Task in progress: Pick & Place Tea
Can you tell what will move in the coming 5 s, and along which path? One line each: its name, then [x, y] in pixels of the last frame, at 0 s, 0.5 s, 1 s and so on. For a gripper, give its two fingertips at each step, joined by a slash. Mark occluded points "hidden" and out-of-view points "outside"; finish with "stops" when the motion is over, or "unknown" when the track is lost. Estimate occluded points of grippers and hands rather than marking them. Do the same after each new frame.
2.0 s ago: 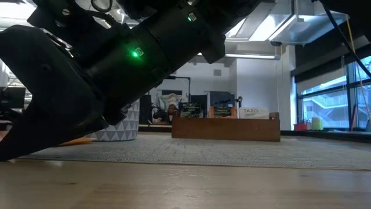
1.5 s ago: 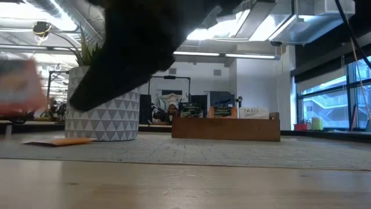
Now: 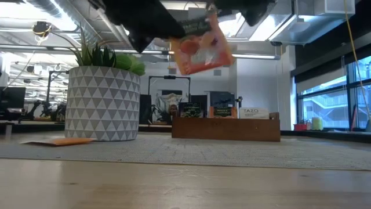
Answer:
orange peach tea packet: [201, 44] [200, 50] [199, 55] [199, 56] [197, 57] [194, 59] [207, 61] [226, 72] [223, 95] [223, 109] [224, 117]
robot's left gripper: [182, 35]/[182, 35] [184, 47]/[184, 47] [184, 47]/[184, 47] [183, 48]/[183, 48] [183, 47]/[183, 47] [183, 47]/[183, 45] [183, 37]/[181, 30] [178, 7]/outside [181, 4]/outside stops
robot's right gripper: outside/[219, 6] [211, 5]/[208, 16] outside/[204, 18] [199, 29]/[198, 49] [198, 40]/[198, 46] [198, 43]/[198, 43] [214, 47]/[213, 47] [237, 56]/[237, 56] [227, 84]/[227, 84] [222, 101]/[222, 101] [224, 106]/[225, 106]

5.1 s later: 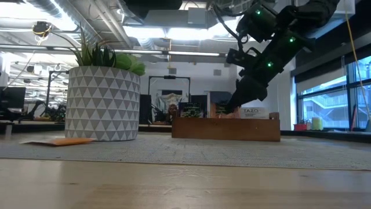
orange peach tea packet: [224, 118] [224, 118] [223, 116] [223, 116] [223, 116] [223, 116] [223, 116] [223, 117] [222, 114] [223, 109] [224, 112]
robot's left gripper: [181, 4]/outside [181, 4]/outside [168, 14]/[163, 1] [155, 13]/outside [159, 16]/[154, 3] [157, 28]/[152, 17] [157, 29]/[153, 19] [157, 29]/[153, 19] [157, 29]/[153, 19] [151, 27]/[145, 16] [152, 24]/[146, 13]
robot's right gripper: [226, 108]/[226, 107] [227, 110]/[228, 107] [220, 94]/[223, 89] [220, 97]/[221, 93] [217, 83]/[219, 85] [224, 94]/[226, 96] [221, 96]/[222, 97] [224, 99]/[224, 99] [223, 95]/[223, 95] [228, 85]/[228, 85] [230, 90]/[230, 90]

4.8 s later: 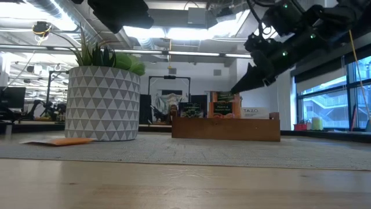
orange peach tea packet: [225, 108] [224, 118] [223, 119] stops
robot's left gripper: [152, 24]/[146, 13] [152, 25]/[146, 14] [152, 25]/[146, 14] [132, 51]/[128, 42] [86, 80]/[86, 74] [39, 107]/[44, 104] [23, 117]/[31, 119] [18, 115]/[26, 117] [22, 115]/[29, 116] [32, 113]/[40, 113] [31, 114]/[38, 114]
robot's right gripper: [233, 90]/[233, 90] [230, 101]/[230, 101] [230, 105]/[230, 105] [228, 76]/[230, 78] [229, 40]/[224, 48] [187, 52]/[186, 60] [125, 66]/[126, 75] [79, 121]/[89, 120] [80, 141]/[87, 139] [77, 115]/[78, 115] [76, 122]/[77, 122]

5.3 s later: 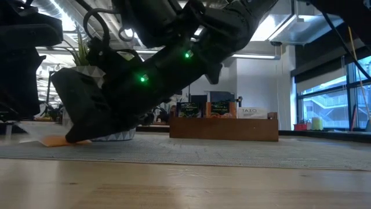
white and orange Tazo tea packet: [53, 134] [54, 131] [54, 131] [54, 131] [54, 131] [54, 131] [54, 130] [52, 129] [50, 107] [116, 72] [205, 82]
robot's left gripper: [30, 115]/[37, 115] [29, 103]/[36, 104] [23, 98]/[29, 94] [31, 106]/[37, 100] [39, 106]/[49, 95] [31, 115]/[46, 102] [33, 129]/[45, 120] [41, 123]/[43, 122] [39, 103]/[39, 103] [103, 31]/[102, 31] [188, 69]/[188, 69]
robot's right gripper: [76, 142]/[76, 142] [80, 150]/[80, 150] [78, 152]/[79, 152] [78, 152]/[78, 152] [77, 151]/[78, 151] [77, 151]/[78, 151] [76, 151]/[77, 151] [75, 150]/[76, 150] [78, 107]/[79, 107] [186, 72]/[185, 73] [255, 36]/[252, 39]

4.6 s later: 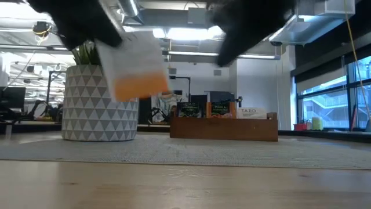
white and orange Tazo tea packet: [132, 66] [224, 86] [230, 83] [237, 80] [242, 77] [246, 78] [255, 77] [255, 99] [254, 109] [253, 115] [253, 121]
robot's left gripper: [117, 43]/[117, 43] [206, 68]/[207, 68] [218, 71]/[218, 71] [226, 63]/[226, 63] [231, 59]/[232, 57] [202, 71]/[201, 66] [207, 47]/[205, 38] [212, 42]/[211, 31] [213, 41]/[213, 30] [213, 42]/[213, 31] [207, 35]/[207, 27]
robot's right gripper: [212, 66]/[210, 66] [254, 40]/[250, 44] [248, 36]/[234, 48] [251, 49]/[243, 56] [249, 52]/[248, 53] [251, 60]/[251, 60] [261, 65]/[261, 65] [258, 90]/[258, 90] [259, 105]/[259, 105] [259, 112]/[259, 112] [256, 107]/[257, 106]

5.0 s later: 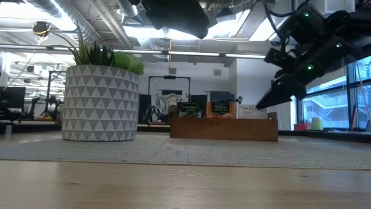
robot's left gripper: [207, 35]/[207, 27] outside outside [56, 13]/outside [45, 15]/[27, 2] [24, 12]/outside [24, 19]/outside [25, 22]/[0, 11] stops
robot's right gripper: [256, 107]/[257, 106] [266, 92]/[265, 93] [311, 61]/[305, 67] [308, 58]/[302, 64] [299, 52]/[294, 58] [306, 39]/[300, 45] [317, 36]/[311, 41] [306, 43]/[300, 47] [302, 46]/[297, 50] stops

